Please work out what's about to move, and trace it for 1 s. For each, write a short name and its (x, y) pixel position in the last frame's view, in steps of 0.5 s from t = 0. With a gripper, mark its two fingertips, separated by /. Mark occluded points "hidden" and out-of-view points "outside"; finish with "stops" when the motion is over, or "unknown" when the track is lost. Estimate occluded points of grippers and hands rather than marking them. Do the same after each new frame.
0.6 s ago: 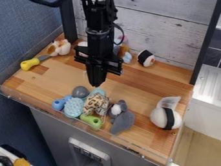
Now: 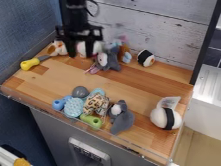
black robot gripper: (72, 57)/(89, 57) (54, 45)/(75, 42) (45, 37)/(65, 32)

